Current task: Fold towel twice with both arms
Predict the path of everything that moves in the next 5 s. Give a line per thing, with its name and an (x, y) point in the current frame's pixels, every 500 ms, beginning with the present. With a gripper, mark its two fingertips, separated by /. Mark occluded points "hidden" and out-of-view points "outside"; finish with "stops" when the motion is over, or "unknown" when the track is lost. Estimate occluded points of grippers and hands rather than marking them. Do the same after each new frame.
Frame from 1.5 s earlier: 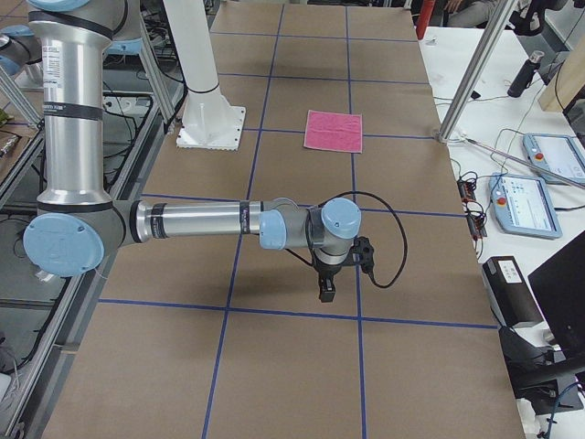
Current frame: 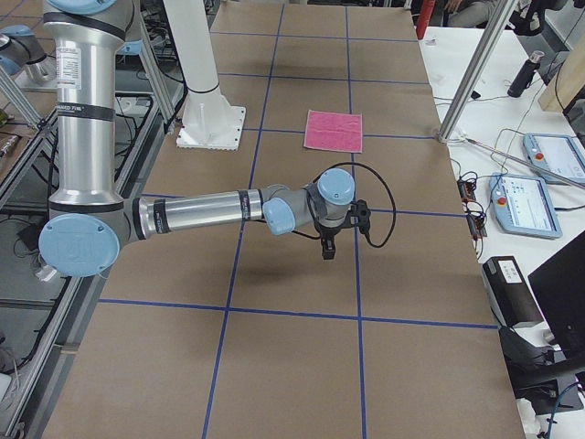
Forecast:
robot's left gripper: outside outside/(330, 5) (332, 7)/(333, 12) (332, 12)/(333, 17) stops
robot's right gripper: (323, 226)/(326, 253) (325, 179)/(321, 202) (317, 139)/(307, 158) (308, 128)/(297, 143) (308, 131)/(297, 144) (310, 136)/(300, 147) (311, 139)/(303, 148) (311, 140)/(303, 149) (310, 142)/(306, 147) stops

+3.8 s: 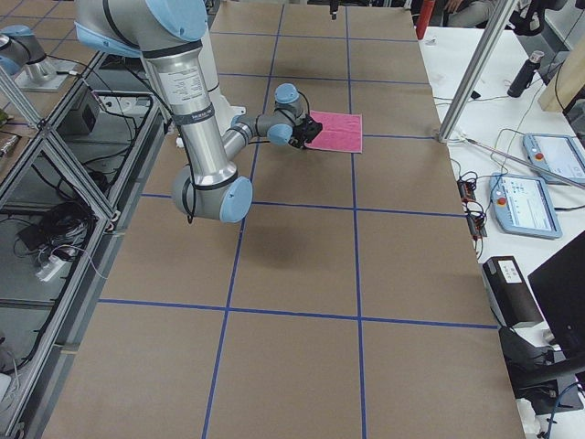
pink and gray towel: (334, 132) (334, 132) (334, 132) (334, 132) (334, 132) (333, 132) (330, 134) (328, 135) (325, 136) (323, 138) (320, 139)
robot's left gripper: (331, 13)/(333, 18) (331, 13)/(333, 18) (331, 13)/(333, 18) (331, 13)/(333, 18) (331, 13)/(333, 18) (331, 13)/(333, 18) (333, 13)/(335, 18) (338, 27)/(342, 31) (331, 55)/(339, 58) (308, 83)/(317, 85) (294, 99)/(302, 102)
robot's right gripper: (311, 141)/(305, 148) (310, 143)/(307, 147) (311, 142)/(307, 146) (310, 142)/(307, 146) (309, 142)/(306, 145) (308, 143)/(308, 143) (308, 141)/(308, 141) (302, 142)/(302, 142) (296, 142)/(296, 142) (293, 143)/(293, 143) (291, 144)/(291, 144)

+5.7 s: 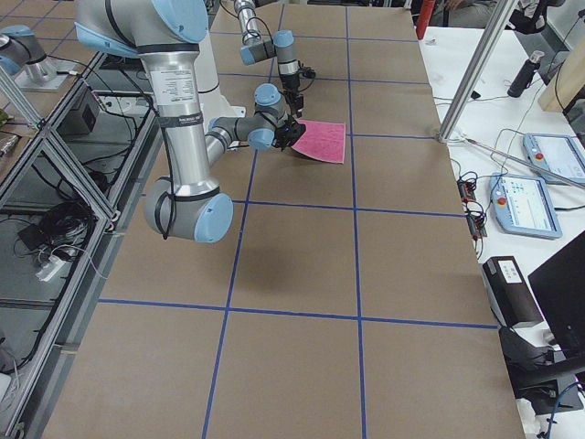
robot's left gripper: (296, 113)/(301, 116) (295, 114)/(300, 116) (294, 115)/(298, 117) (294, 116)/(297, 118) (294, 117)/(296, 118) (294, 117)/(295, 118) (294, 117)/(295, 118) (294, 114)/(294, 114) (291, 107)/(291, 107) (289, 107)/(289, 107) (285, 110)/(285, 110)

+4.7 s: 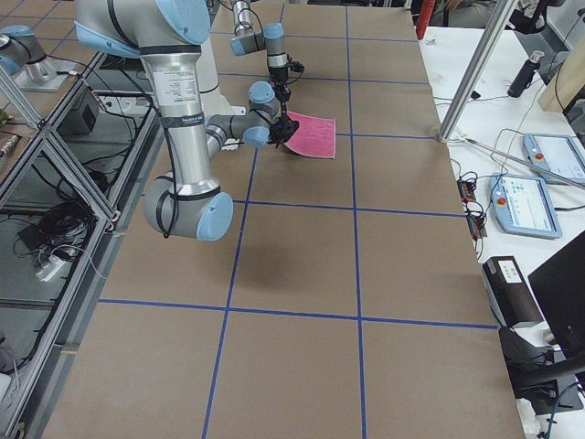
pink and gray towel: (310, 135) (312, 136) (314, 136) (316, 136) (318, 136) stops
robot's left gripper: (285, 109)/(286, 109) (289, 109)/(289, 109) (306, 109)/(306, 109) (316, 110)/(316, 110) (322, 110)/(322, 110) (329, 109)/(329, 109) (331, 111)/(331, 111) stops
robot's right gripper: (282, 141)/(282, 141) (287, 139)/(287, 139) (303, 141)/(303, 141) (312, 144)/(312, 144) (317, 144)/(317, 144) (321, 146)/(321, 147) (324, 148)/(324, 148) (326, 149)/(326, 150) stops

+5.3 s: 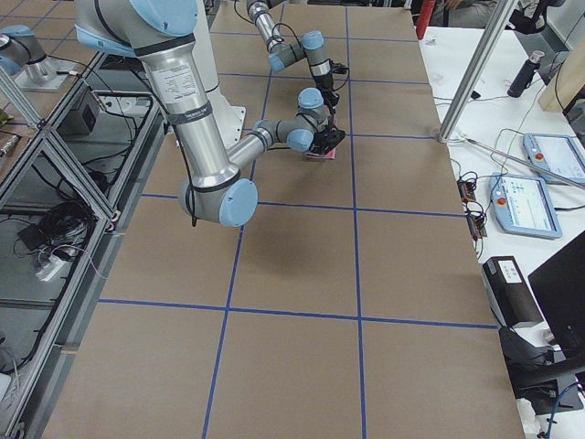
robot's left gripper: (335, 112)/(335, 112) (335, 112)/(335, 112) (335, 113)/(337, 113) (337, 110)/(345, 112) stops
robot's right gripper: (327, 152)/(327, 152) (327, 152)/(327, 152) (328, 151)/(326, 154) (331, 147)/(324, 154) (325, 142)/(316, 150) (315, 142)/(305, 150) (316, 144)/(303, 152) (314, 145)/(302, 153) (311, 147)/(302, 152) (307, 149)/(307, 149) (307, 146)/(306, 146)

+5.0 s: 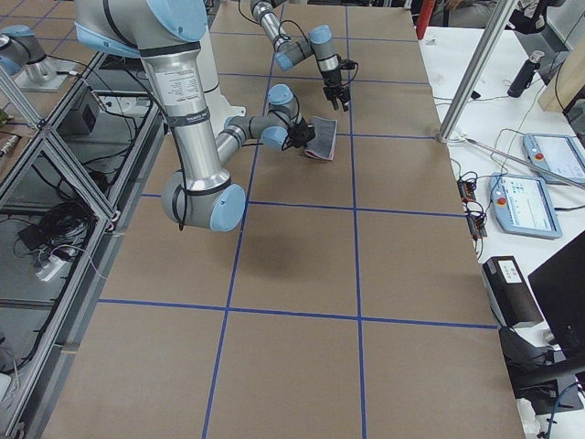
pink and gray towel: (321, 138) (309, 139) (298, 140) (292, 141) (292, 141) (295, 139) (298, 137) (301, 135) (309, 135) (317, 135) (324, 135)
robot's left gripper: (339, 107)/(348, 109) (335, 104)/(344, 105) (326, 105)/(334, 106) (310, 114)/(316, 116) (302, 118)/(307, 121) (302, 121)/(306, 122) (304, 122)/(304, 122) (317, 116)/(317, 116) (344, 119)/(345, 119) (351, 116)/(355, 117) (338, 105)/(346, 106)
robot's right gripper: (306, 146)/(306, 146) (287, 138)/(287, 138) (274, 130)/(272, 131) (291, 123)/(277, 131) (298, 119)/(280, 130) (298, 120)/(280, 131) (298, 121)/(280, 132) (301, 122)/(282, 133) (305, 122)/(286, 133) (308, 121)/(289, 133) (314, 121)/(296, 133)

